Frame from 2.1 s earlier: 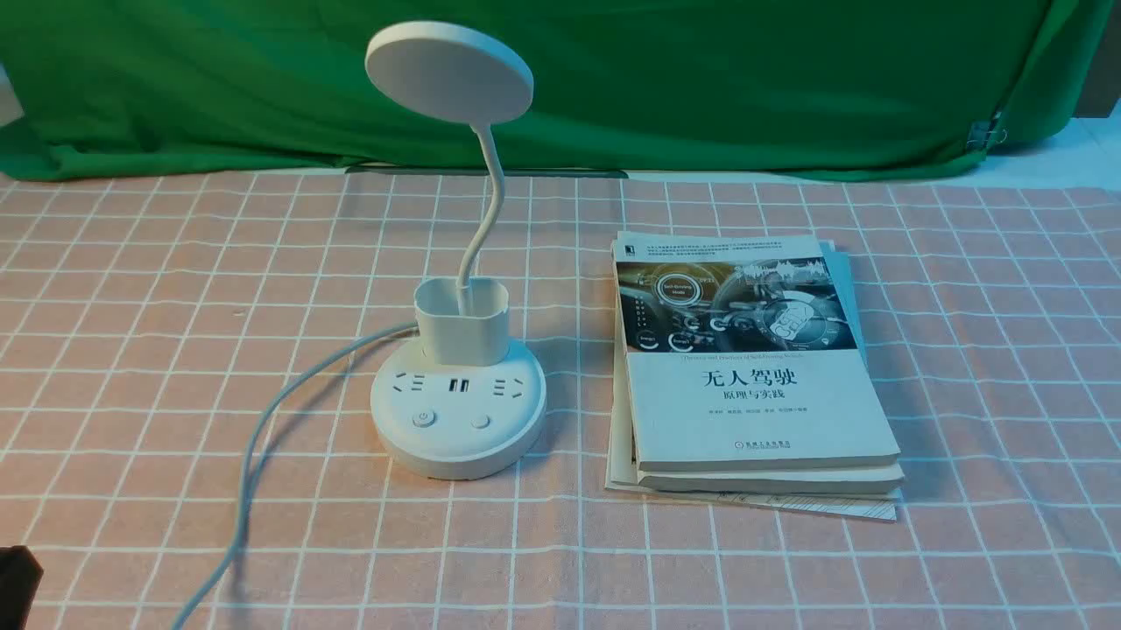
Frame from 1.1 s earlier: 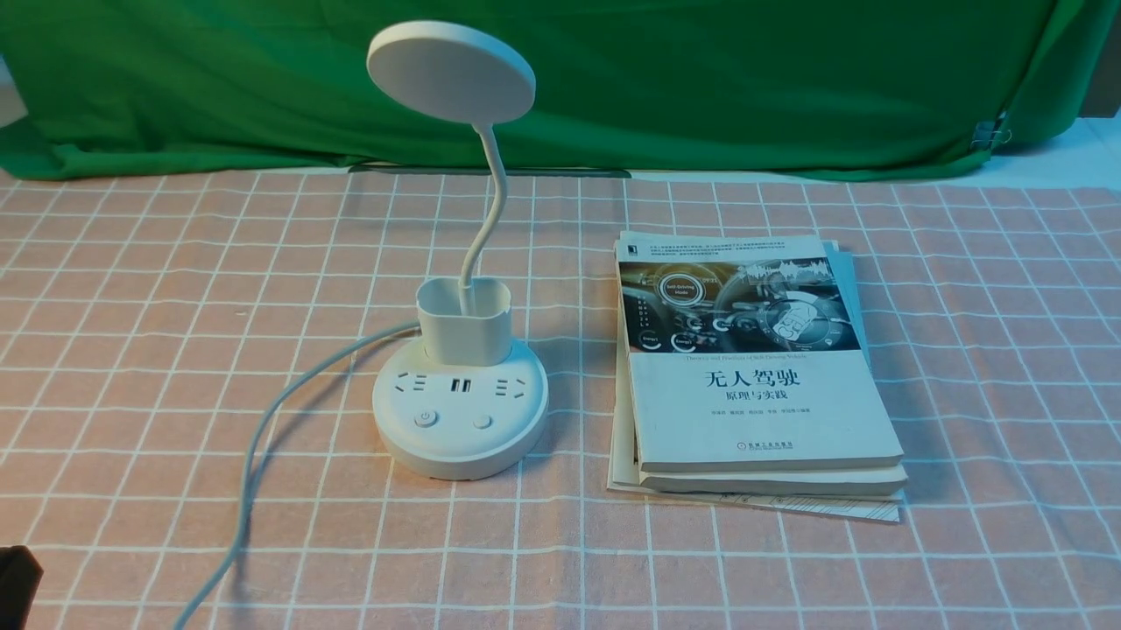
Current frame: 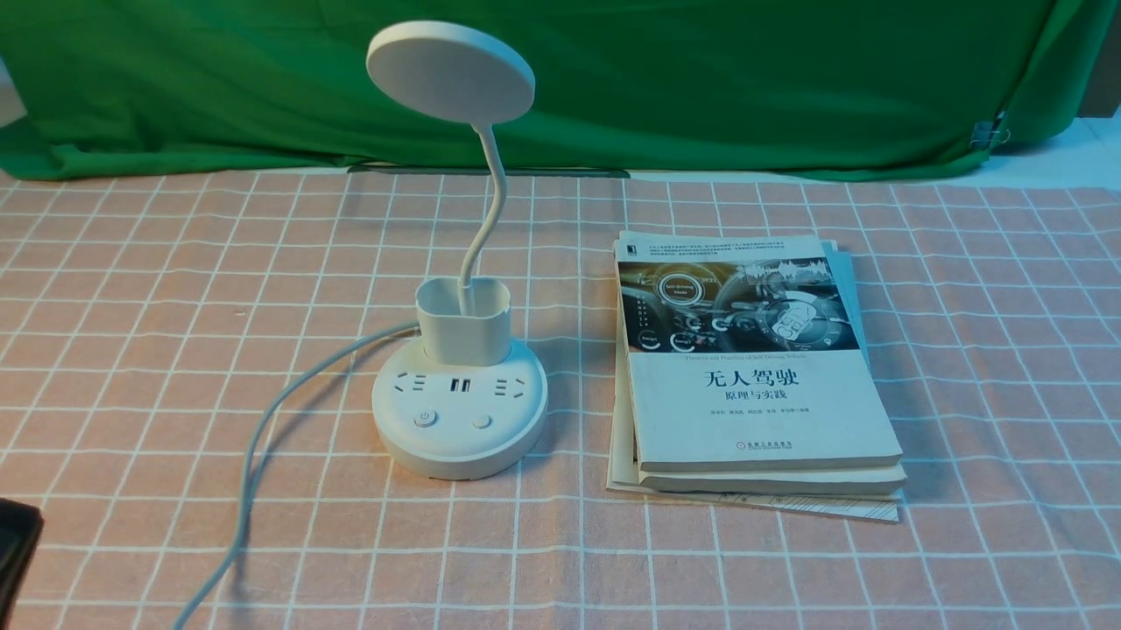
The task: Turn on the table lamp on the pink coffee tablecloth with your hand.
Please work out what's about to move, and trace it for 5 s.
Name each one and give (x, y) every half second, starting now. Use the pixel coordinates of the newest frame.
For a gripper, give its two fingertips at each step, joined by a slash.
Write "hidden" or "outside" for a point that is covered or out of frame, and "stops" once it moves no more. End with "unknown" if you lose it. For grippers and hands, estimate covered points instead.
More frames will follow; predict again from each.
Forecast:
robot's left gripper: (5, 513)/(5, 511) outside outside (359, 397)/(361, 399) (485, 414)/(487, 415) (488, 421)/(490, 423) (489, 419)/(492, 420) (485, 406)/(487, 407) (483, 414)/(485, 416) (482, 425)/(485, 426) (460, 350)/(463, 351)

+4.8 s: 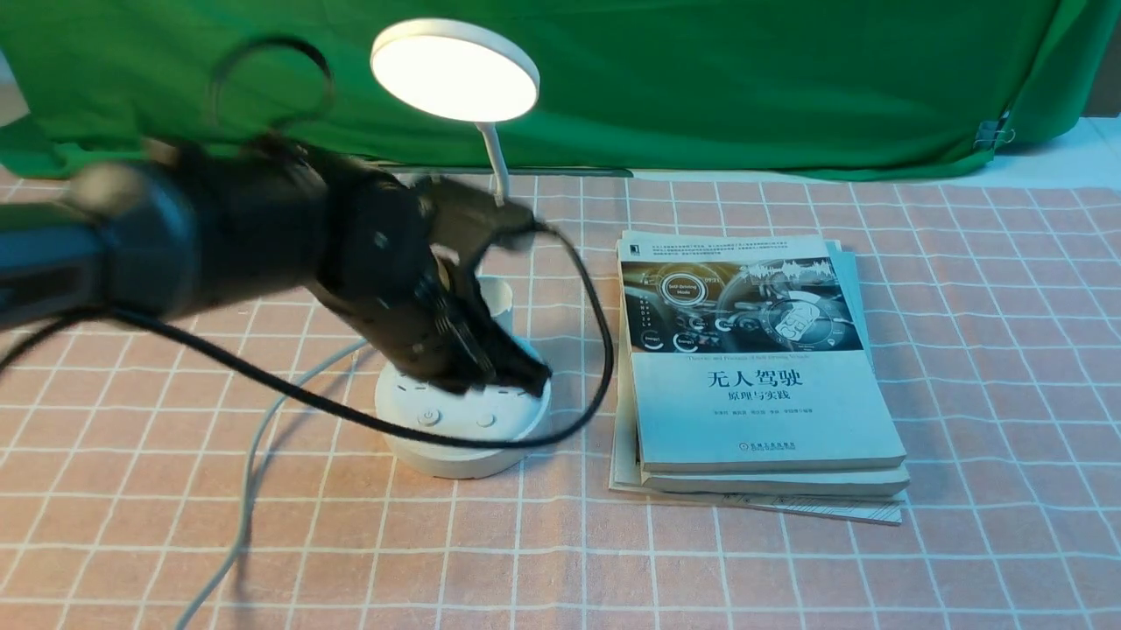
robot's left gripper: (481, 377)/(484, 378) (357, 418)/(361, 419) (124, 407)/(127, 408) (16, 400)/(20, 402) outside outside outside stops

